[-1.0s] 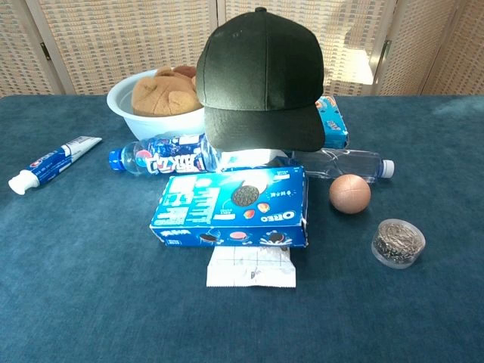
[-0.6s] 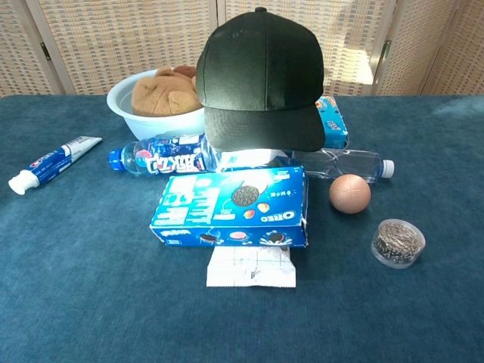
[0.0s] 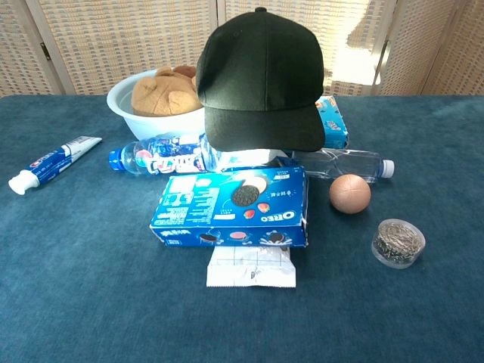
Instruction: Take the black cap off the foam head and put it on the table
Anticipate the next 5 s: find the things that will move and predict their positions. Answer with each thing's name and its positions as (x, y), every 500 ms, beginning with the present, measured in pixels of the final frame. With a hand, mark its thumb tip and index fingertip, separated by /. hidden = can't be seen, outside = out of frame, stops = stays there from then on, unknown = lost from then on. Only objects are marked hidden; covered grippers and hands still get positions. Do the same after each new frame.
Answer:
black baseball cap: (261, 82) (261, 82) (261, 82) (261, 82) (264, 83) (264, 83) (263, 80) (261, 72) (257, 60) (259, 45) (263, 23)
five-fingered robot hand: outside (64, 188)/(113, 126) (163, 183)/(197, 135) (218, 171)/(247, 126) (239, 166)/(258, 126) (255, 163)/(272, 123) (261, 153)/(276, 117) (253, 131)/(264, 110) (246, 102)/(253, 89) (255, 51)/(257, 34) (270, 0)/(266, 0)

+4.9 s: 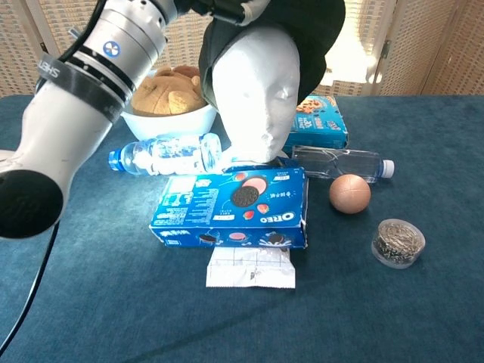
black baseball cap: (268, 27) (244, 4) (164, 0) (86, 32) (67, 82) (85, 129) (97, 140) (108, 158) (104, 172) (97, 182) (90, 180)
five-fingered robot hand: (270, 0)/(266, 0) outside outside outside (30, 23)/(26, 0) (68, 93)/(67, 73) (82, 175)/(91, 161) (91, 206)/(107, 188) (75, 234)/(122, 163) (33, 239)/(84, 161) (0, 204)/(30, 124)

